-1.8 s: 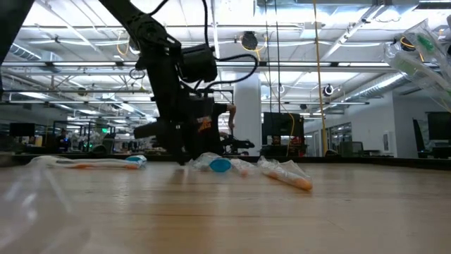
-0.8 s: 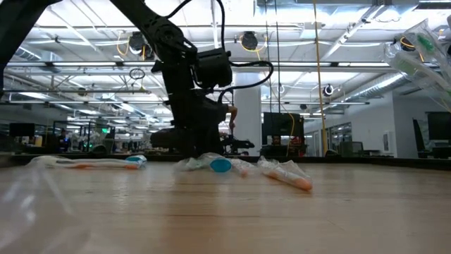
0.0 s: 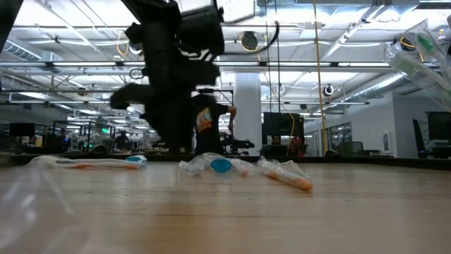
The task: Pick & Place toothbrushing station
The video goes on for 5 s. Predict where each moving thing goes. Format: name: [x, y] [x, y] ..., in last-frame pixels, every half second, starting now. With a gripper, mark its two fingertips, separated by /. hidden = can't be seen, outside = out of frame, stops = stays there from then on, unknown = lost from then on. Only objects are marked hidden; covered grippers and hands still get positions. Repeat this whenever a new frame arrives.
wrapped green toothbrush: [197, 165] [196, 166] [192, 162] [188, 158] [220, 86] [260, 17] [269, 20] [269, 20] [273, 21] [323, 14] [407, 11]
robot's left gripper: [189, 151]/[178, 153] [198, 159]/[185, 163] [185, 177]/[171, 180] [177, 179]/[175, 179] [233, 65]/[233, 65] outside outside outside outside outside [252, 42]/[256, 31]
robot's right gripper: outside outside outside outside outside outside/[328, 3] outside outside outside outside outside

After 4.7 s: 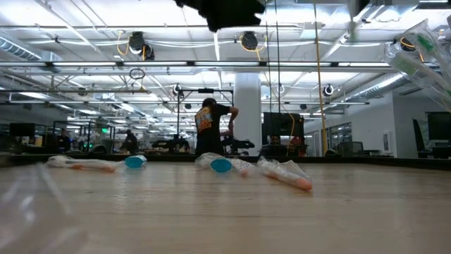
wrapped green toothbrush: [354, 10] [442, 11] [447, 30] [447, 36] [446, 43] stops
robot's left gripper: [260, 20]/[262, 8] [251, 46]/[255, 35] [251, 45]/[255, 35] [251, 46]/[255, 35] [251, 46]/[255, 35] [251, 46]/[255, 35] [250, 46]/[255, 35] [213, 72]/[222, 66] [145, 134]/[162, 130] [133, 151]/[152, 148] [121, 170]/[145, 171]
robot's right gripper: outside outside outside outside outside outside outside outside [357, 2]/[358, 12] [357, 7]/[357, 16] [357, 6]/[357, 16]

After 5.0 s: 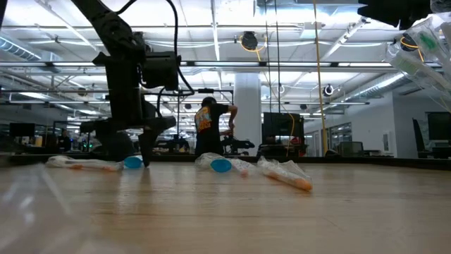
blue mouthwash bottle: [134, 162] [139, 162] [171, 130] [225, 50] [252, 22] [260, 28] [263, 31] hidden hidden hidden hidden
robot's left gripper: [121, 170]/[145, 171] [129, 170]/[143, 171] [166, 137]/[177, 134] [239, 34]/[245, 23] [254, 40]/[262, 38] [258, 39]/[266, 41] [258, 40]/[266, 42] [259, 48]/[268, 45] [254, 77]/[263, 73] [247, 89]/[257, 85] [246, 91]/[257, 85]
robot's right gripper: [357, 6]/[357, 16] [356, 8]/[355, 18] [354, 7]/[354, 18] outside/[342, 12] outside/[296, 6] [262, 15]/[270, 31] [261, 22]/[265, 28] [266, 12]/[268, 18] outside outside outside

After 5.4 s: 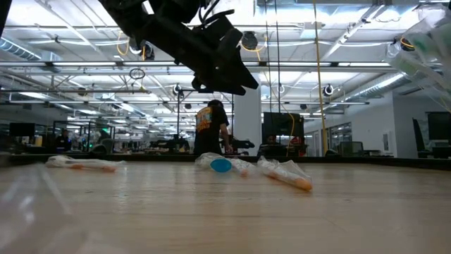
wrapped green toothbrush: [443, 47] [442, 48] [441, 48] [441, 48] [441, 48] [429, 63] [417, 77] [405, 92] stops
robot's right gripper: outside outside outside outside outside outside outside [449, 94]/[449, 94] outside outside outside

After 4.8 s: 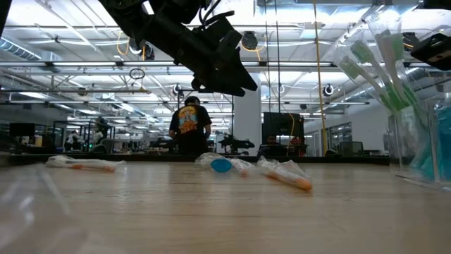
blue mouthwash bottle: [221, 164] [221, 164] [221, 164] [221, 164] [221, 164] [222, 164] [236, 107] [253, 36] [262, 6] [266, 6] [269, 5]
robot's left gripper: [245, 93]/[256, 87] [245, 93]/[256, 87] [238, 102]/[251, 95] [214, 143]/[232, 136] [204, 172]/[225, 165] [198, 173]/[217, 170] [203, 171]/[210, 171] [230, 75]/[235, 72] [264, 11]/[269, 9] stops
robot's right gripper: outside [419, 93]/[419, 93] [388, 52]/[388, 52] outside outside outside outside outside outside outside outside

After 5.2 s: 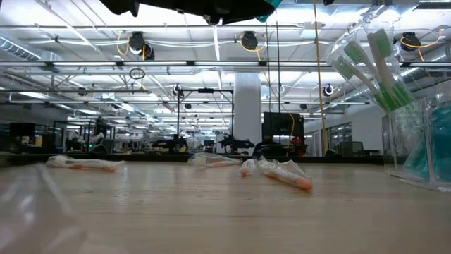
wrapped green toothbrush: [399, 92] [399, 92] [399, 92] [399, 92] [399, 92] [399, 92] [405, 90] [408, 91] stops
blue mouthwash bottle: [441, 135] [441, 135] [441, 135] [441, 135] [441, 135] [438, 134] [434, 130] [435, 130] [439, 131] stops
blue mouthwash bottle: [271, 4] [271, 3] [272, 2] hidden hidden [446, 41] [447, 73] [448, 115] [447, 131] stops
robot's left gripper: [267, 10]/[271, 8] [269, 9]/[273, 4] [263, 36]/[272, 23] [255, 59]/[265, 47] [255, 59]/[266, 45] [255, 59]/[266, 45] [255, 59]/[266, 45] [255, 59]/[266, 45] [254, 61]/[264, 48] [227, 95]/[240, 88] [88, 125]/[106, 136]
robot's right gripper: outside outside outside outside outside outside/[434, 49] outside/[442, 76] outside/[445, 93] outside outside/[366, 4] outside/[355, 7]

